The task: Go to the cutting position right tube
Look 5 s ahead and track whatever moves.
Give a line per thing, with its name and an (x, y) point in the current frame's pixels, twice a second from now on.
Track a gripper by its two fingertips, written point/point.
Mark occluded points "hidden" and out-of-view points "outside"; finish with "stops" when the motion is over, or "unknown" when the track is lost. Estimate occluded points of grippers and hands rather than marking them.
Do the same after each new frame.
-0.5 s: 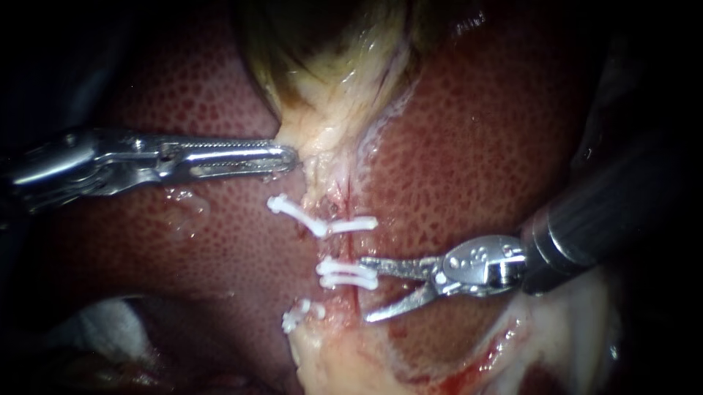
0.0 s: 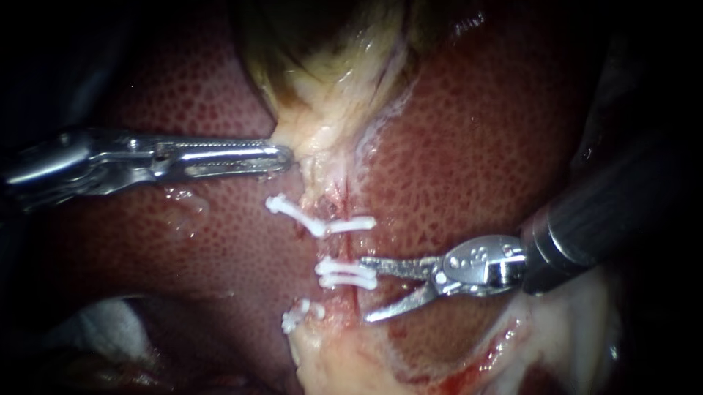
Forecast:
thin red tube with white clips: (349, 250) (341, 248) (333, 246) (326, 244) (330, 238) (326, 242) (325, 242) (321, 248) stops
white plastic clip: (295, 215) (281, 211) (267, 206) (256, 203) stops
left gripper: (291, 153)/(290, 162) (270, 135)/(268, 145) (248, 117)/(247, 128) (231, 103)/(230, 114) stops
right gripper: (360, 261)/(366, 319) (351, 256)/(356, 312) (342, 250)/(345, 305) (320, 242)/(320, 294) (313, 228)/(308, 278) (335, 232)/(332, 280) (321, 224)/(312, 267) (314, 238)/(310, 281) (295, 238)/(293, 283) (289, 240)/(286, 284) (301, 243)/(300, 285)

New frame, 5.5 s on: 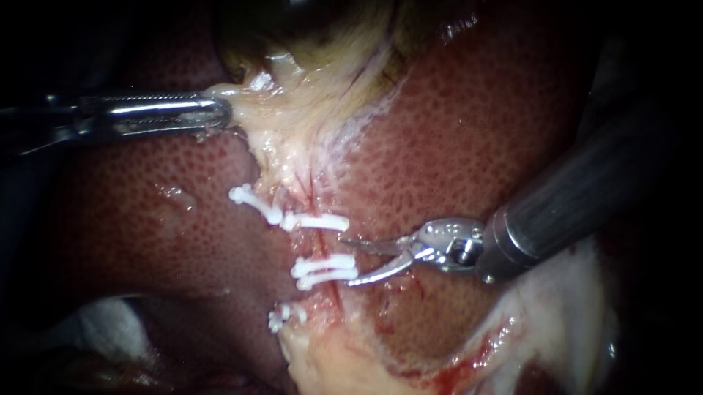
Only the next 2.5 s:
thin red tube with white clips: (325, 246) (325, 246) (322, 247) (315, 250) stops
right gripper: (339, 240)/(348, 283) (328, 244)/(332, 283) (317, 241)/(316, 282) (297, 247)/(300, 287) (274, 244)/(279, 286) (266, 242)/(269, 283)

